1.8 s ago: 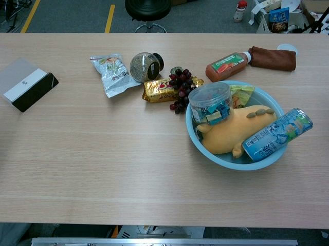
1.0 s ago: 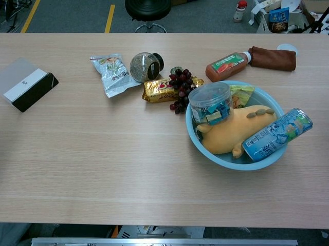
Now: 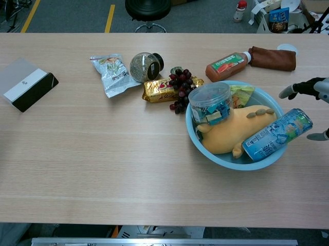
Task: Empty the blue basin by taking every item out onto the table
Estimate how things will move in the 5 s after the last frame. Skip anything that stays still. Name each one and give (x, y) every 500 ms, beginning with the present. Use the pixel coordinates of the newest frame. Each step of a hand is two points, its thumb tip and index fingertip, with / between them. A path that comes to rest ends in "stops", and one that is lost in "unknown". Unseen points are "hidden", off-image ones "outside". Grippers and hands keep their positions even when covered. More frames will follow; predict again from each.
blue drink can: (278, 135) (278, 135) (278, 135) (277, 126) (280, 98) (295, 60) (300, 39) (292, 43) (275, 50) (253, 62) (252, 67)
clear plastic jar of binder clips: (211, 104) (211, 104) (212, 103) (209, 99) (204, 95) stops
yellow plush dinosaur: (235, 130) (235, 130) (236, 129) (234, 123) (231, 116) stops
green snack packet: (237, 99) (237, 99) (238, 99) (233, 95) (225, 89) stops
blue plastic basin: (236, 125) (236, 125) (237, 125) (235, 120) (231, 114) stops
five-fingered robot hand: (307, 137)/(280, 96) (302, 140)/(278, 106) (298, 141)/(279, 114) (293, 131)/(278, 106) (294, 103)/(281, 76) (312, 66)/(298, 39) (316, 44)/(302, 21) (302, 45)/(294, 22) (284, 51)/(277, 29) (259, 63)/(253, 46) (258, 69)/(250, 52)

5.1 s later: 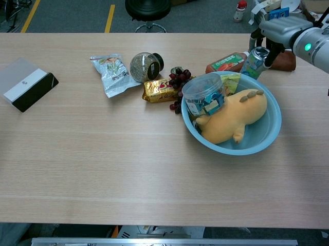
clear plastic jar of binder clips: (204, 95) (204, 95) (204, 95) (204, 95) (204, 95) (204, 95) (203, 95) (201, 90) (203, 72) (208, 48) (205, 40)
five-fingered robot hand: (258, 70)/(250, 52) (260, 62)/(245, 31) (251, 74)/(220, 32) (241, 95)/(201, 52) (235, 109)/(192, 70) (230, 110)/(189, 70) (223, 111)/(182, 72) (215, 107)/(180, 76) (216, 91)/(184, 61) (219, 68)/(191, 35) (214, 57)/(191, 25)

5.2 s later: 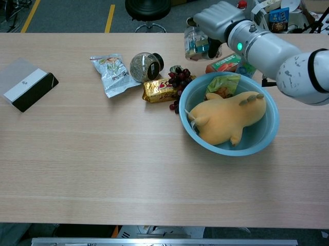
clear plastic jar of binder clips: (203, 41) (199, 60) (186, 58) (193, 60) stops
yellow plush dinosaur: (227, 117) (227, 117) (227, 117) (227, 117) (227, 117) (227, 117) (226, 118) (219, 104) (207, 82) (169, 76) (141, 92)
green snack packet: (222, 90) (222, 90) (222, 90) (222, 90) (222, 90) (222, 90) (221, 90) (219, 91) (215, 92) stops
five-fingered robot hand: (210, 56)/(188, 25) (203, 68)/(183, 33) (197, 72)/(174, 33) (216, 82)/(181, 38) (253, 107)/(214, 66) (255, 118)/(216, 81) (249, 118)/(220, 89) (238, 103)/(218, 79) (226, 80)/(209, 57) (187, 73)/(172, 52) (168, 74)/(147, 48)

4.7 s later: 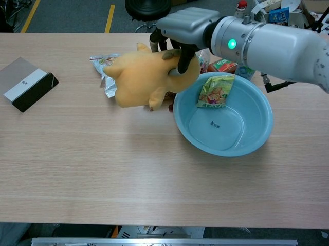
yellow plush dinosaur: (151, 76) (134, 103) (124, 118) stops
green snack packet: (215, 92) (215, 92) (215, 92) (215, 92) (215, 92) (215, 102) (213, 116) (212, 126) (213, 126) (212, 124) (214, 124)
five-fingered robot hand: (169, 73)/(155, 52) (167, 75)/(142, 46) (191, 77)/(163, 47) (235, 84)/(212, 60) (237, 94)/(217, 72) (234, 109)/(212, 88) (232, 119)/(204, 96) (229, 125)/(196, 98) (229, 134)/(196, 108) (228, 137)/(196, 112) (226, 133)/(200, 115)

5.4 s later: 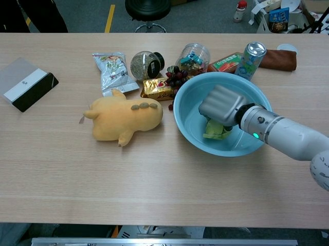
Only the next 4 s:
green snack packet: (217, 124) (213, 105) (192, 80) (166, 84) (160, 91) stops
five-fingered robot hand: (225, 129)/(206, 118) (221, 110)/(204, 96) (201, 82)/(184, 67) (176, 72)/(157, 46) (220, 50)/(203, 16) outside outside outside outside

